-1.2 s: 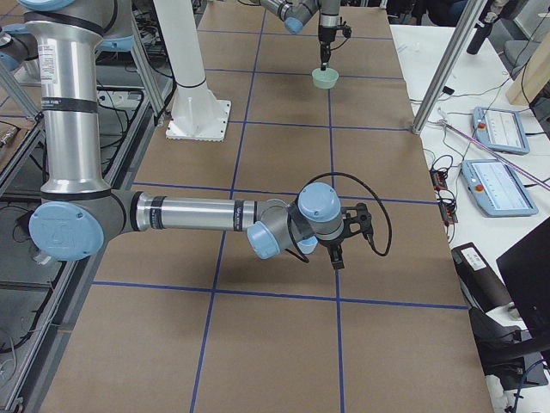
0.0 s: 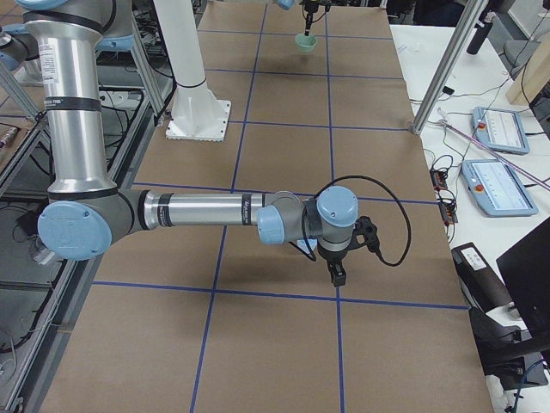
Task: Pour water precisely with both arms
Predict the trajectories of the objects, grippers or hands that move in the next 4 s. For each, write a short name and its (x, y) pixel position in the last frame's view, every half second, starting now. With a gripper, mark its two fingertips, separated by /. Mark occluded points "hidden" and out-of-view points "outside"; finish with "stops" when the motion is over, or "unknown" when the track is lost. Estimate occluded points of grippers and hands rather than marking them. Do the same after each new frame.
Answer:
robot's left gripper: (306, 36)/(306, 37) (306, 38)/(306, 39) (308, 34)/(308, 38) (319, 11)/(317, 16) outside outside stops
robot's right gripper: (326, 251)/(335, 280) (327, 246)/(336, 275) (327, 246)/(337, 274) (327, 247)/(334, 276) (322, 260)/(327, 289) (317, 256)/(320, 285) stops

